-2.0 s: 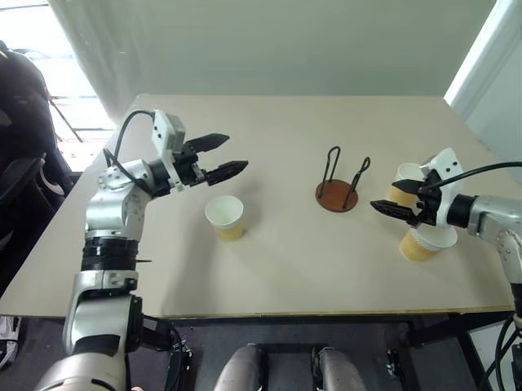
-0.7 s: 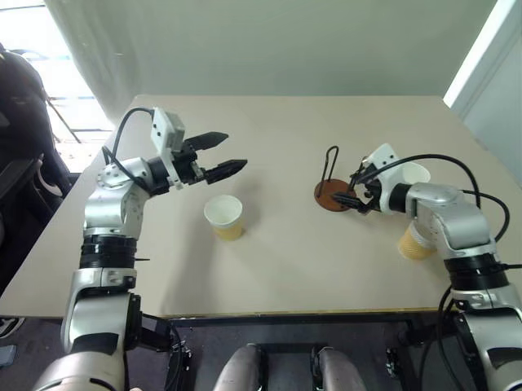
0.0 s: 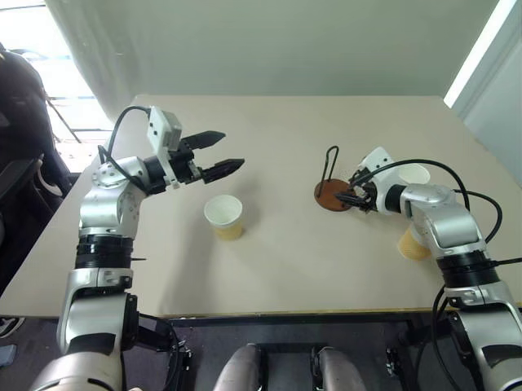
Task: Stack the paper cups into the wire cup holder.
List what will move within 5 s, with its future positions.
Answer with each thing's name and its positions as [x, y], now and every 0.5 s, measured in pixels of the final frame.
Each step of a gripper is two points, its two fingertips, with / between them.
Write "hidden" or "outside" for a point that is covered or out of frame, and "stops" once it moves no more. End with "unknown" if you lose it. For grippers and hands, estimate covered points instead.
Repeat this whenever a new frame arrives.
wire cup holder with wooden base: [340, 183] [337, 182] [326, 198] [316, 219] [314, 229] [313, 231] stops
left gripper: [226, 134]/[245, 160] [226, 135]/[245, 160] [228, 138]/[246, 164] [230, 139]/[247, 165] [231, 139]/[248, 165] [231, 139]/[248, 165] [231, 141]/[247, 167] [231, 148]/[245, 178] [224, 170]/[228, 205] [223, 148]/[221, 189] [219, 167]/[214, 205]
right gripper: [348, 181]/[334, 195] [342, 187]/[338, 191] [334, 201]/[332, 205] [327, 219]/[326, 224] [325, 229]/[323, 234] [327, 229]/[325, 244] [336, 221]/[333, 255] [363, 200]/[358, 235] [368, 191]/[363, 226] [369, 193]/[367, 228] [383, 154]/[380, 194]

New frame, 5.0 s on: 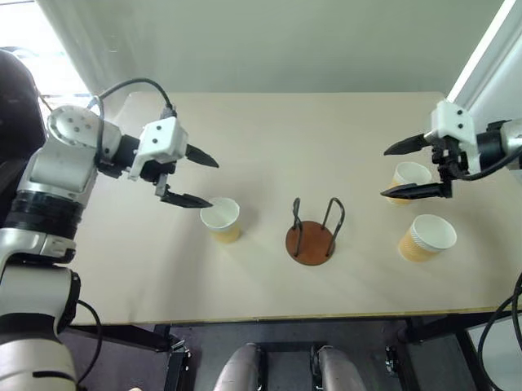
yellow and white paper cup: [222, 219] [222, 219] [222, 219] [222, 219] [222, 219] [222, 219] [222, 219] [216, 211] [231, 194] [265, 176] [299, 157]
left gripper: [219, 167]/[214, 205] [235, 167]/[222, 207] [221, 182]/[201, 218] [219, 200]/[197, 235] [216, 205]/[193, 239] [212, 216]/[190, 248] [216, 220]/[197, 249] [208, 221]/[204, 226] [225, 203]/[222, 208] [257, 186]/[254, 191] [290, 168]/[287, 174]
right gripper: [383, 154]/[380, 194] [385, 149]/[383, 189] [398, 151]/[396, 191] [401, 150]/[400, 189] [400, 150]/[398, 190] [399, 150]/[397, 190] [397, 149]/[396, 189] [398, 152]/[396, 191] [401, 159]/[400, 198] [406, 167]/[406, 206] [411, 175]/[412, 214]

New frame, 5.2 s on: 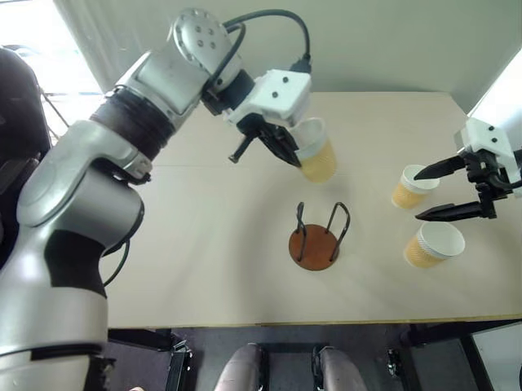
yellow and white paper cup: [312, 150] [317, 169] [314, 183] [312, 189] [315, 208] [318, 226] stops
left gripper: [303, 161]/[300, 167] [305, 177]/[303, 183] [301, 190]/[298, 196] [301, 185]/[299, 193] [307, 147]/[307, 168] [314, 109]/[316, 143] [305, 116]/[306, 155] [293, 130]/[293, 169] [281, 144]/[281, 182] [279, 148]/[277, 186] [279, 153]/[276, 191]
right gripper: [414, 178]/[414, 217] [418, 179]/[420, 218] [418, 180]/[420, 218] [417, 179]/[418, 217] [414, 176]/[413, 213] [410, 172]/[407, 209] [408, 166]/[405, 202] [411, 168]/[408, 203] [413, 169]/[410, 203] [415, 177]/[413, 202] [417, 184]/[418, 193]

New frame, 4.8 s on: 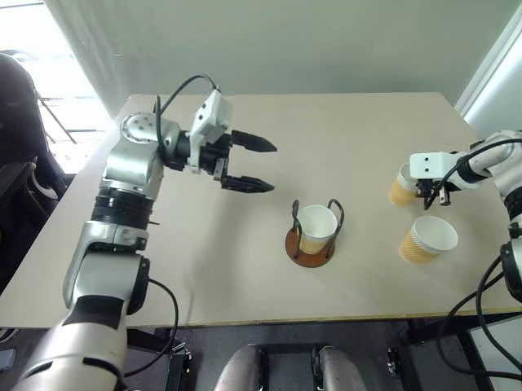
yellow and white paper cup: [409, 185] [409, 190] [409, 190] [409, 190] [409, 190] [405, 185] [405, 174] [383, 150] [354, 158] [341, 170] [331, 180]
left gripper: [277, 150]/[275, 188] [281, 159]/[277, 195] [287, 160]/[284, 195] [285, 159]/[282, 195] [284, 160]/[280, 196] [283, 162]/[279, 197] [282, 164]/[278, 200] [285, 171]/[281, 206] [281, 179]/[273, 215] [273, 188]/[263, 223] [273, 188]/[263, 223]
right gripper: [417, 184]/[416, 195] [418, 185]/[421, 189] [413, 177]/[415, 181] [416, 188]/[418, 200] [412, 190]/[415, 200] [409, 190]/[411, 195] [411, 182]/[414, 187] [394, 163]/[396, 168] [368, 170]/[369, 178] [358, 178]/[358, 189] [348, 188]/[347, 199]

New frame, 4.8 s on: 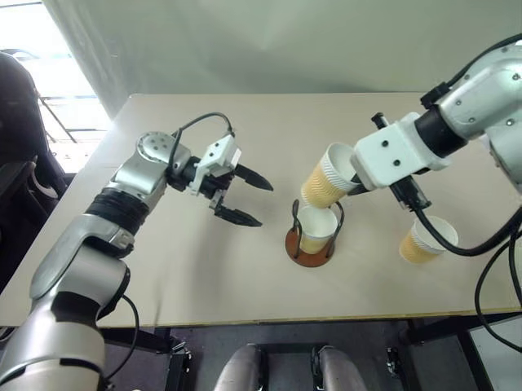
yellow and white paper cup: [331, 176] [330, 187] [328, 198] [329, 204] [322, 221] stops
yellow and white paper cup: [428, 239] [428, 239] [428, 239] [428, 239] [428, 239] [431, 240] [431, 240] [431, 240] [429, 236] [424, 213] [418, 190]
left gripper: [273, 190]/[263, 225] [273, 186]/[263, 222] [273, 182]/[263, 218] [272, 181]/[262, 218] [270, 182]/[259, 218] [278, 164]/[269, 200] [279, 163]/[269, 199] [279, 162]/[270, 199] [278, 162]/[269, 199] [276, 166]/[267, 203] [273, 170]/[265, 206]
right gripper: [349, 183]/[347, 195] [346, 195]/[345, 205] [342, 206]/[343, 215] [343, 207]/[347, 216] [329, 194]/[360, 232] [391, 181]/[407, 227] [406, 203]/[420, 238] [422, 225]/[434, 249] [434, 242]/[437, 250] [430, 219]/[433, 227] [426, 196]/[429, 204]

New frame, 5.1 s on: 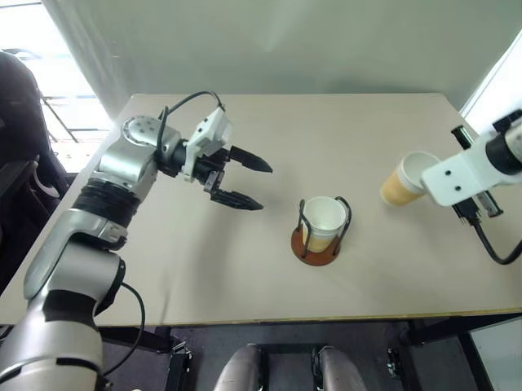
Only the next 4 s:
yellow and white paper cup: [412, 178] [380, 167] [349, 163] [339, 182] [335, 196] [337, 193] [333, 198] [328, 208] [323, 216]
left gripper: [273, 172]/[264, 208] [272, 175]/[263, 211] [271, 178]/[262, 213] [274, 178]/[264, 213] [272, 179]/[262, 214] [270, 180]/[261, 215] [264, 163]/[262, 196] [255, 135]/[264, 165] [244, 111]/[263, 135]
right gripper: [421, 185]/[424, 193] [395, 175]/[397, 183] [369, 171]/[369, 181] [359, 188]/[360, 198] [355, 202]/[357, 211] [356, 200]/[357, 208] [367, 181]/[363, 190] [385, 151]/[373, 161] [405, 127]/[385, 137]

